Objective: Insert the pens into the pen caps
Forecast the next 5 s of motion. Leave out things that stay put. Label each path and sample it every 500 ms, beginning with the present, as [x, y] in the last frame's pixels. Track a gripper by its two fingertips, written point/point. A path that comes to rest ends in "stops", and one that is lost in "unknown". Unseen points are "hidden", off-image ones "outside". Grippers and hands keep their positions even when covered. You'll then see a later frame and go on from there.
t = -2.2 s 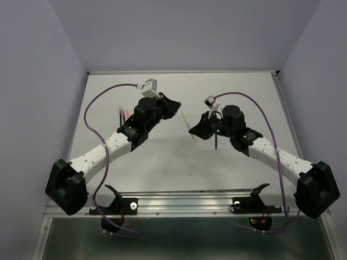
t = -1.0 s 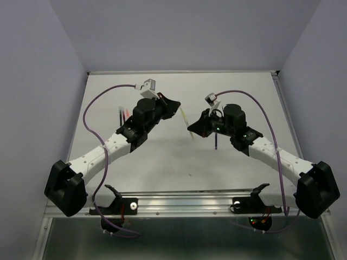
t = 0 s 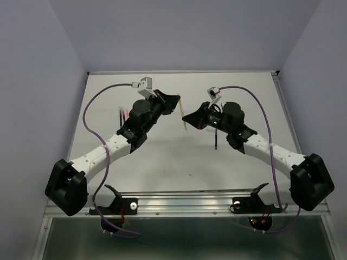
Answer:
yellow highlighter pen: [183, 115] [178, 108] [182, 90] [184, 85] [171, 104] [166, 105] [167, 105] [167, 105] [165, 108] [158, 109] [143, 118]
clear highlighter cap: [178, 97] [176, 91] [183, 75] [186, 69] [169, 89] [164, 90] [164, 89] [164, 90] [161, 92] [159, 91] hidden
robot's left gripper: [179, 97]/[179, 97] [176, 91]/[176, 91] [184, 112]/[184, 112] [163, 110]/[163, 110] [133, 118]/[148, 108] [157, 110]/[170, 106] [163, 106]/[170, 104] [160, 101]/[165, 98] [168, 101]/[168, 101] [156, 95]/[157, 94] [140, 115]/[142, 115]
robot's right gripper: [184, 115]/[184, 115] [179, 108]/[180, 108] [189, 74]/[189, 74] [185, 84]/[186, 84] [168, 114]/[169, 114] [165, 109]/[166, 109] [166, 108]/[166, 108] [166, 112]/[166, 112] [165, 112]/[166, 111] [167, 109]/[178, 108] [193, 105]/[206, 109]

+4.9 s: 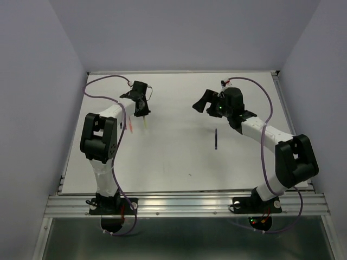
yellow highlighter pen: [144, 118] [135, 119] [134, 123] stops
dark purple pen: [216, 139] [216, 139] [216, 139] [216, 139] [216, 139] [216, 139] [221, 137] [229, 128] [239, 118] stops
robot's left gripper: [143, 114]/[145, 114] [134, 115]/[135, 115] [130, 118]/[135, 117] [128, 116]/[136, 115] [131, 102]/[148, 97] [140, 103]/[156, 100] [152, 99]/[167, 101] [199, 103]/[206, 117] [213, 117]/[216, 131] [212, 122]/[214, 136] [210, 124]/[212, 135]
robot's right gripper: [192, 105]/[205, 109] [195, 106]/[209, 110] [197, 106]/[210, 110] [198, 108]/[213, 112] [210, 127]/[226, 130] [211, 135]/[222, 136] [220, 136]/[221, 136] [231, 123]/[232, 124] [239, 116]/[240, 116] stops

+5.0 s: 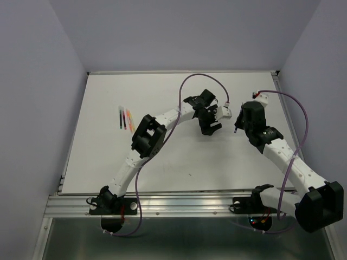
dark purple pen: [239, 119] [239, 119] [236, 121] [220, 117] hidden hidden hidden hidden hidden hidden hidden
clear pen cap: hidden [211, 131] hidden [197, 118] hidden hidden hidden hidden hidden hidden hidden
robot's left gripper: [210, 123]/[212, 136] [211, 129]/[211, 131] [206, 131]/[207, 133] [196, 119]/[197, 121] [189, 135]/[191, 137] [192, 142]/[193, 143] [193, 142]/[194, 143] stops
robot's right gripper: [239, 117]/[241, 117] [239, 117]/[241, 117] [236, 117]/[238, 117] [217, 116]/[217, 115] [219, 122]/[219, 121] [212, 131]/[211, 130] [206, 131]/[205, 130] stops

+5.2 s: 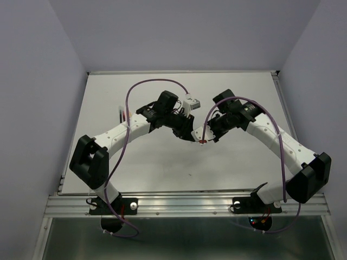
dark purple pen: hidden hidden hidden hidden hidden [204, 148] [198, 144] [182, 119] [175, 103] [175, 100] [175, 99]
clear pen cap: hidden hidden hidden hidden hidden [196, 156] [186, 151] [170, 115] [166, 92] [169, 86] [170, 84]
robot's left gripper: [195, 139]/[196, 140] [198, 140]/[199, 142] [201, 140]/[202, 141] [203, 139]/[205, 140] [208, 136]/[209, 136] [216, 112]/[217, 112] [175, 91]/[192, 92] [131, 118]/[148, 109] [145, 104]/[160, 100] [163, 94]/[176, 92] [171, 93]/[178, 91]
robot's right gripper: [207, 132]/[207, 131] [208, 134]/[207, 132] [208, 135]/[208, 134] [210, 135]/[210, 134] [211, 136]/[211, 135] [204, 150]/[203, 149] [197, 146]/[196, 145] [176, 125]/[176, 124] [172, 97]/[173, 97] stops

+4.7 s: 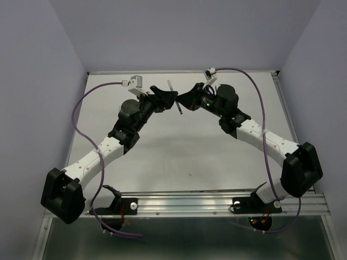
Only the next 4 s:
dark purple pen: [176, 99] [175, 99] [174, 97] [149, 92] [141, 119] [138, 123] stops
clear pen cap: [170, 84] [171, 83] [170, 81] [145, 79] hidden hidden hidden [136, 114] [136, 114]
robot's left gripper: [166, 94]/[177, 92] [174, 92]/[178, 91] [174, 89]/[175, 89] [148, 87]/[150, 86] [140, 114]/[142, 114] [136, 119]/[138, 119] [133, 119]/[138, 118] [121, 95]/[135, 89] [98, 107]/[114, 94]
robot's right gripper: [174, 97]/[175, 97] [174, 97]/[175, 97] [172, 98]/[179, 96] [183, 85]/[198, 82] [194, 83]/[210, 83] [195, 82]/[211, 83] [195, 82]/[211, 83] [205, 82]/[222, 86] [244, 106]/[262, 116]

